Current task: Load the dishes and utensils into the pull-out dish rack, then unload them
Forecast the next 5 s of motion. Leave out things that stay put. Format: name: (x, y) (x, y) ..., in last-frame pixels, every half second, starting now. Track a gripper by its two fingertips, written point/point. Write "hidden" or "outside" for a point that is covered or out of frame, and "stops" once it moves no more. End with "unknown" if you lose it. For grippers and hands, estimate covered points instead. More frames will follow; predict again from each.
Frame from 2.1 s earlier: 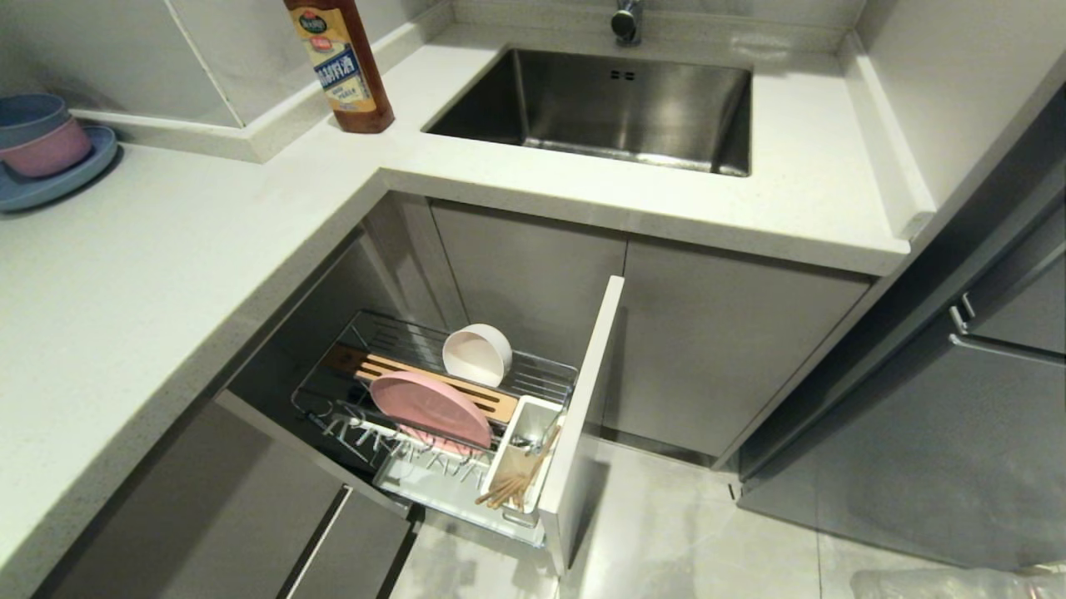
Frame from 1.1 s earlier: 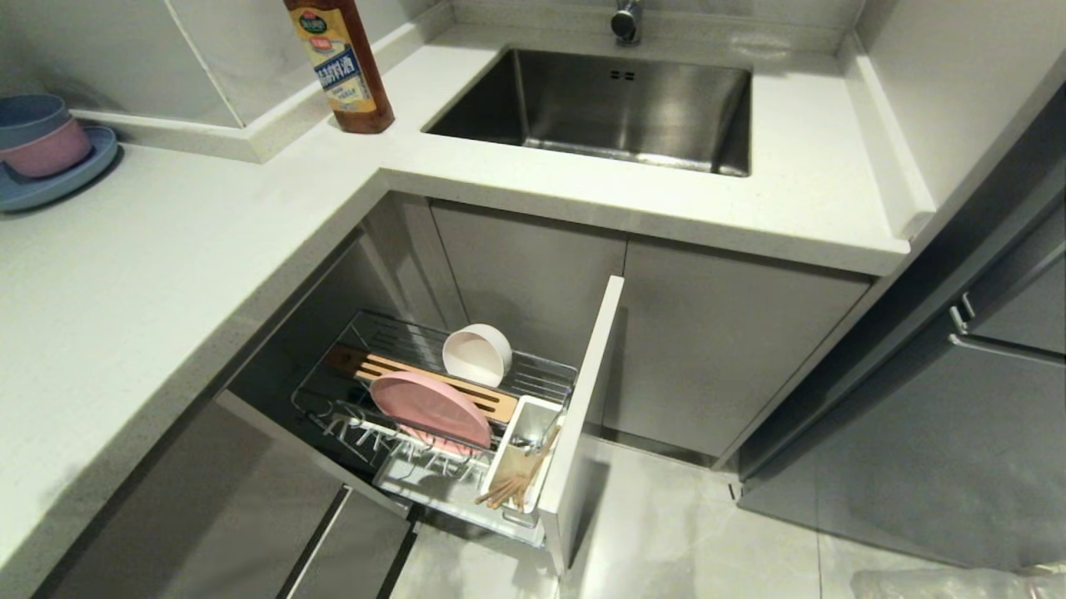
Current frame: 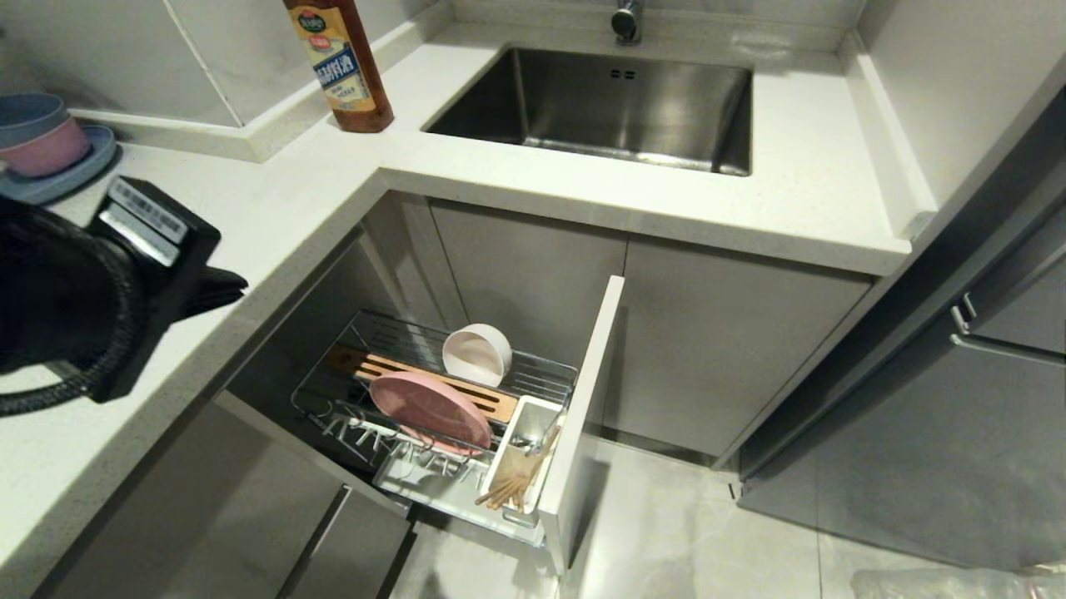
robot's left gripper: (228, 278)/(229, 276) (318, 351)/(319, 349) (357, 388)/(358, 387) (378, 405)/(378, 404) (386, 403)/(387, 402) (391, 407)/(392, 406) (394, 412)/(394, 411) (403, 415)/(403, 414) stops

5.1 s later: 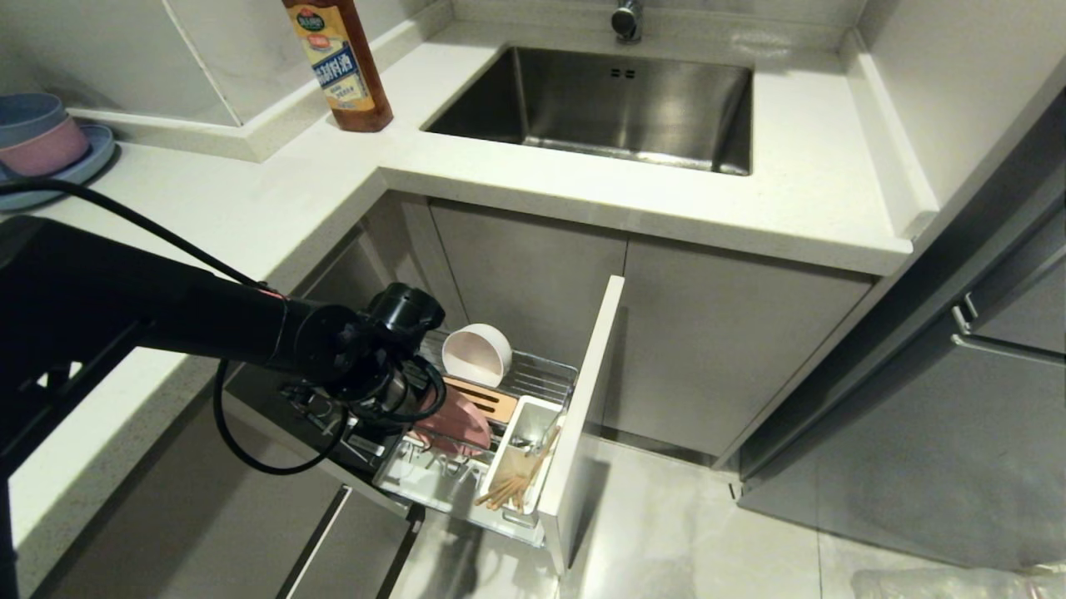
pink plate: (431, 414) (431, 414) (431, 414) (431, 414) (431, 414) (430, 414) (428, 412) (424, 407) (410, 398) (357, 367) (260, 303)
robot's left gripper: (405, 421)/(406, 420) (405, 423)/(405, 422) (402, 419)/(403, 418) (371, 412)/(388, 383) (377, 408)/(412, 351) (398, 427)/(435, 365) (414, 410)/(424, 394) (414, 406)/(420, 395) (403, 375)/(409, 364) (392, 314)/(395, 309) (308, 237)/(311, 230)

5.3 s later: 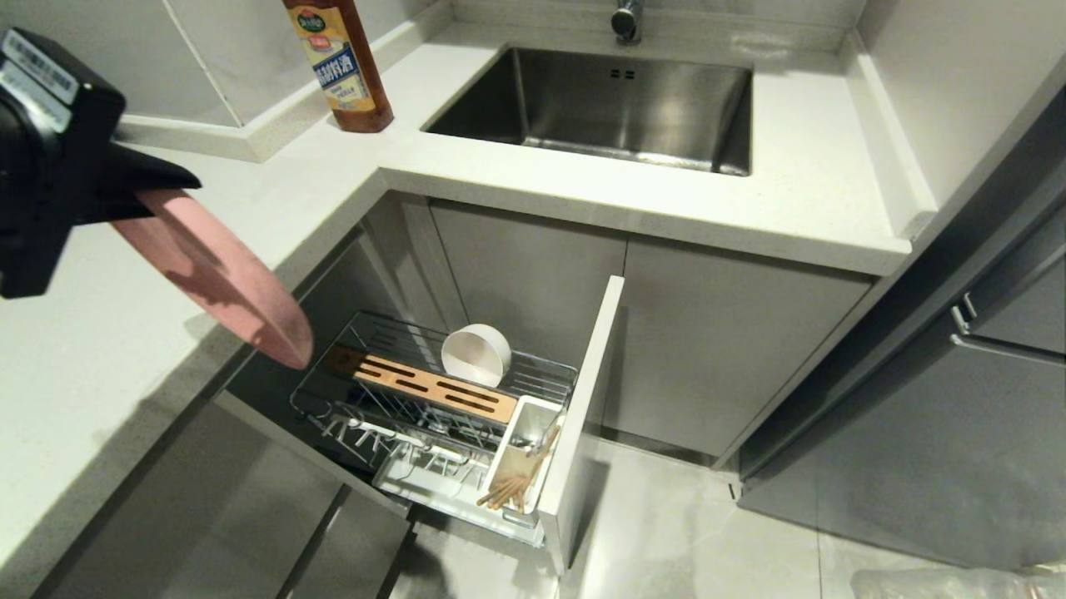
pink plate: (208, 270) (134, 277) (59, 285) (0, 295) hidden (0, 341) (0, 347) (8, 354) stops
robot's left gripper: (175, 185)/(179, 177) outside outside outside outside (18, 336)/(27, 337) (32, 343)/(48, 345) outside/(91, 343) outside/(101, 329) outside (195, 342)/(197, 341)

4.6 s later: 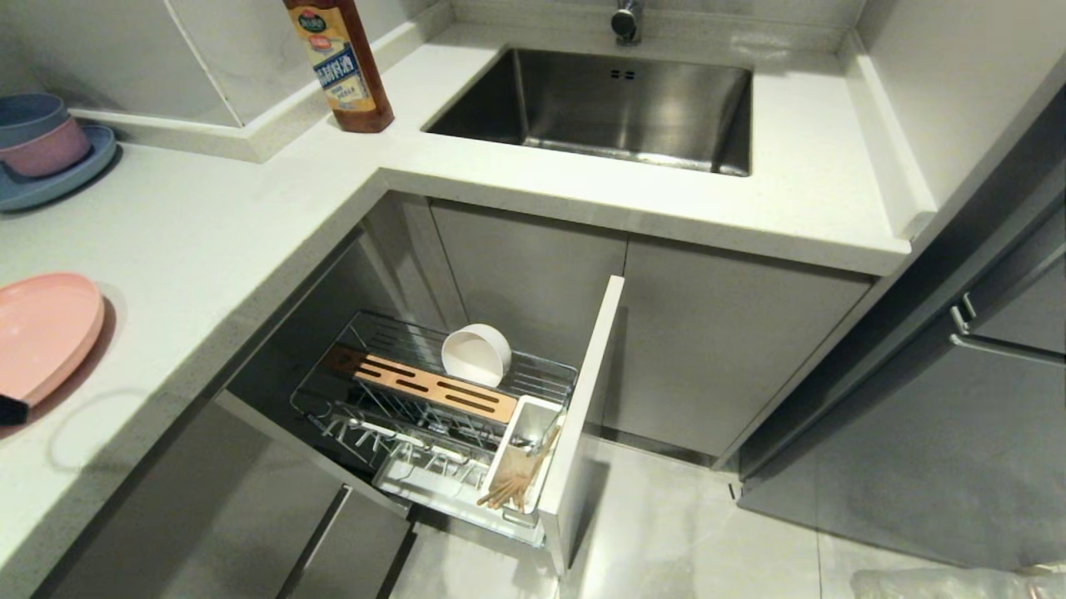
white bowl: (476, 356) (476, 356) (476, 356) (476, 356) (476, 356) (476, 356) (476, 356) (476, 356) (472, 354) (465, 351) (455, 340)
robot's left gripper: outside/(2, 410) (242, 339)/(244, 338) (364, 355)/(366, 354) (418, 362)/(419, 361) (416, 371)/(451, 343) (439, 369)/(484, 330) (450, 368)/(496, 328) (456, 361)/(502, 321) (464, 353)/(495, 328) (477, 339)/(479, 338) (473, 322)/(474, 321)

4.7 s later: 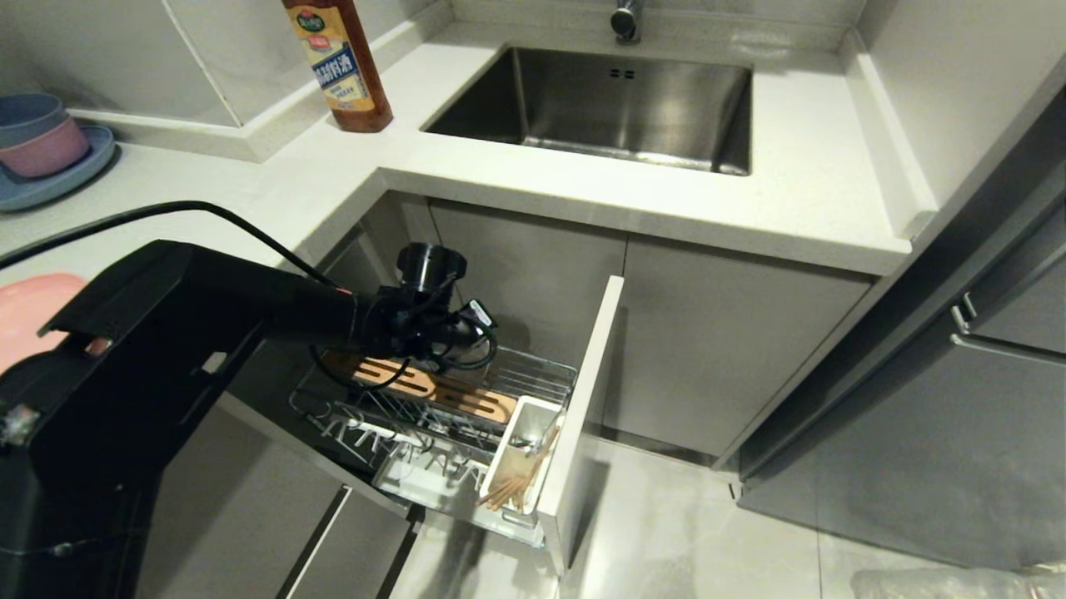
white bowl: (463, 349) (451, 336) (437, 335) (374, 319) (191, 272) hidden hidden hidden (0, 353) stops
robot's left gripper: (476, 337)/(478, 336) (470, 311)/(471, 310) (452, 302)/(453, 301) (419, 290)/(420, 289) (210, 218)/(212, 217) outside outside outside outside outside outside

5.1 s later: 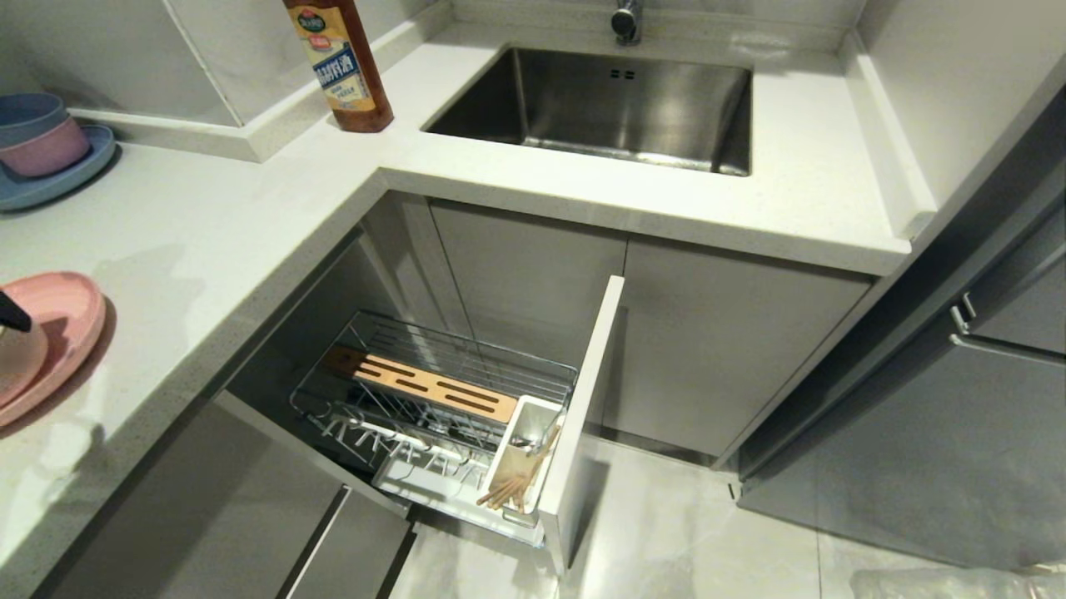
robot's left gripper: outside/(2, 329) outside outside outside (217, 310)/(219, 309) (358, 408)/(360, 407) (409, 482)/(410, 481) (436, 498)/(437, 498) (469, 457)/(470, 456) (496, 448)/(498, 448) (509, 449)/(510, 449)

